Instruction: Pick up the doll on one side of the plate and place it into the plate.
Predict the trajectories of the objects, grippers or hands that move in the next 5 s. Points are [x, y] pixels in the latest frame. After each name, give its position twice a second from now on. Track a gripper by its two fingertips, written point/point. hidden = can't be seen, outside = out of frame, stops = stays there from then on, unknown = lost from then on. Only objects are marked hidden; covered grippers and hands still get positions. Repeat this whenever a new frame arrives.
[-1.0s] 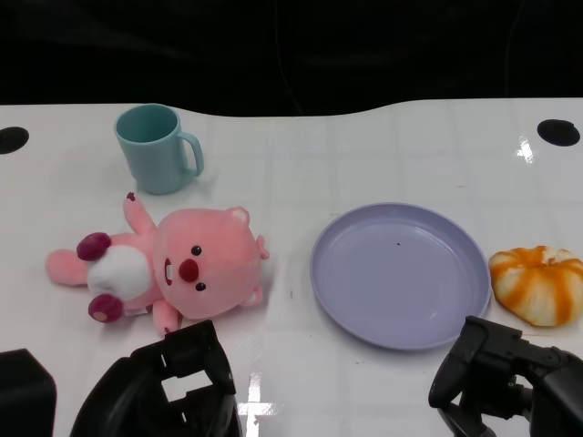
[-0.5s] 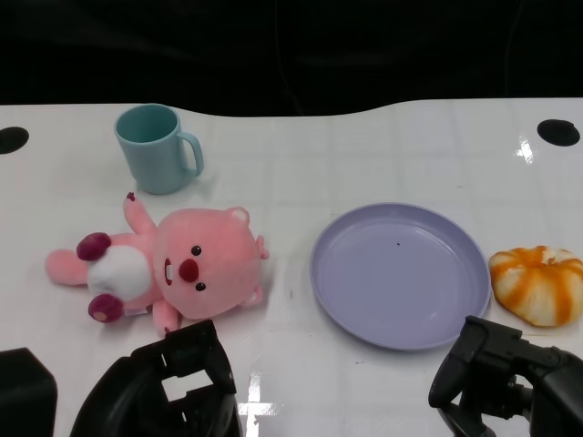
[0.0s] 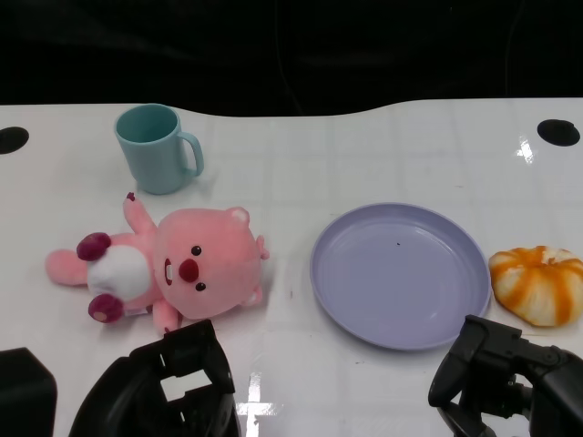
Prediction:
pink plush doll: [169, 264] [169, 264] [169, 264] [169, 264] [169, 264] [169, 263] [168, 259] [172, 263] [177, 268] [183, 273] [194, 257]
left gripper: [238, 435]/[230, 391] [243, 409]/[245, 340] [213, 339]/[212, 249] [180, 319]/[177, 204] [152, 302]/[161, 181] [137, 295]/[157, 195] [137, 292]/[150, 222] [142, 296]/[155, 233] [149, 302]/[162, 240] [155, 308]/[170, 246] [166, 291]/[186, 223]
right gripper: [440, 411]/[433, 401] [438, 404]/[432, 396] [435, 405]/[427, 396] [435, 404]/[427, 395] [436, 404]/[429, 395] [436, 405]/[430, 396] [436, 410]/[429, 401] [436, 412]/[430, 402] [437, 412]/[431, 402] [437, 412]/[432, 402] [428, 410]/[422, 401]

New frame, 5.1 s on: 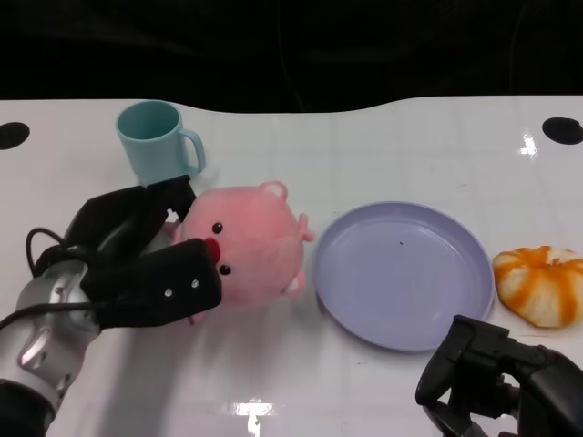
pink plush doll: [197, 252] [297, 217] [381, 220] [414, 236] [391, 242] stops
left gripper: [169, 287]/[189, 217] [271, 253]/[286, 178] [352, 258]/[363, 180] [383, 269]/[398, 182] [380, 263]/[401, 162] [369, 265]/[383, 150] [336, 267]/[353, 176] [297, 320]/[307, 242] [257, 385]/[259, 315] [227, 435]/[222, 377] [237, 435]/[234, 389]
right gripper: [425, 410]/[420, 401] [426, 411]/[421, 401] [422, 417]/[415, 408] [417, 422]/[410, 413] [418, 422]/[411, 413] [423, 419]/[417, 410] [424, 419]/[419, 410] [424, 418]/[419, 409] [424, 416]/[418, 407] [425, 416]/[420, 407] [435, 419]/[428, 410]

